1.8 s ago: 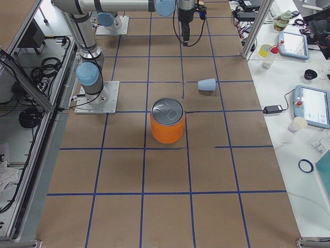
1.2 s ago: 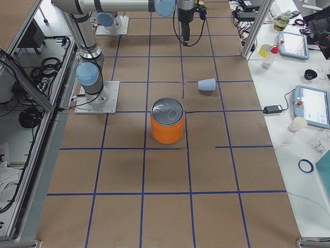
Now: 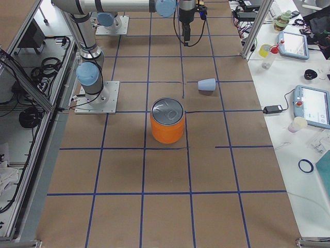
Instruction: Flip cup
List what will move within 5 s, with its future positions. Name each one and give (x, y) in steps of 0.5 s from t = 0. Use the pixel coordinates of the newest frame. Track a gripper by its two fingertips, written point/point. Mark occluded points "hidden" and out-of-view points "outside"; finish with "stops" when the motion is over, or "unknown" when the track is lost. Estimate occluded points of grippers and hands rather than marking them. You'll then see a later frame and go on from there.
light blue cup: (207, 85) (207, 85) (207, 85) (207, 85) (207, 85) (207, 85) (207, 85) (207, 80) (206, 68) (202, 60) (197, 52)
robot's right gripper: (184, 37)/(186, 46) (185, 39)/(186, 48) (191, 47)/(191, 57) (201, 63)/(202, 72) (207, 74)/(208, 84) (208, 78)/(208, 88) (207, 81)/(207, 91) (207, 82)/(208, 91) (208, 70)/(212, 78) (198, 52)/(207, 56) (191, 44)/(201, 45)

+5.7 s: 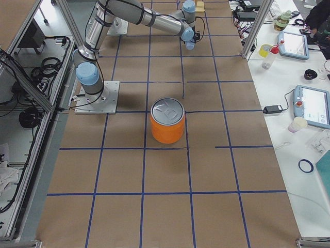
robot's left gripper: outside outside outside outside outside (184, 2)/(187, 3) (194, 15)/(197, 13) (195, 26)/(198, 24) (191, 32)/(194, 29) (190, 33)/(193, 30) (191, 36)/(193, 33)
robot's right gripper: (185, 44)/(195, 43) (184, 46)/(193, 46) (183, 44)/(193, 44) (184, 40)/(196, 40) (187, 42)/(197, 47) (189, 52)/(196, 61) (185, 55)/(190, 65) (185, 56)/(188, 66) (185, 51)/(184, 60) (182, 40)/(179, 50) (181, 39)/(178, 49)

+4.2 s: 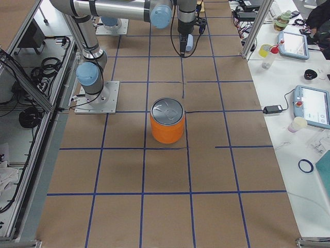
light blue cup: (188, 43) (188, 43) (188, 43) (189, 43) (189, 43) (191, 39) (193, 36) (195, 28) (198, 13) (199, 11) (199, 15)
robot's left gripper: (191, 33)/(193, 30) (191, 34)/(193, 31) (191, 37)/(193, 34) (191, 38)/(192, 36) (192, 38)/(193, 37) (193, 36)/(194, 36) (196, 31)/(196, 31) (198, 25)/(199, 25) (201, 13)/(201, 13) (203, 13)/(203, 13) (204, 15)/(204, 16)
robot's right gripper: (184, 46)/(182, 56) (181, 39)/(178, 49) (181, 40)/(178, 49) stops

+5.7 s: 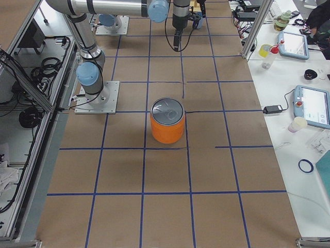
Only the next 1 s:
robot's left gripper: (204, 14)/(204, 17) outside/(200, 5) outside

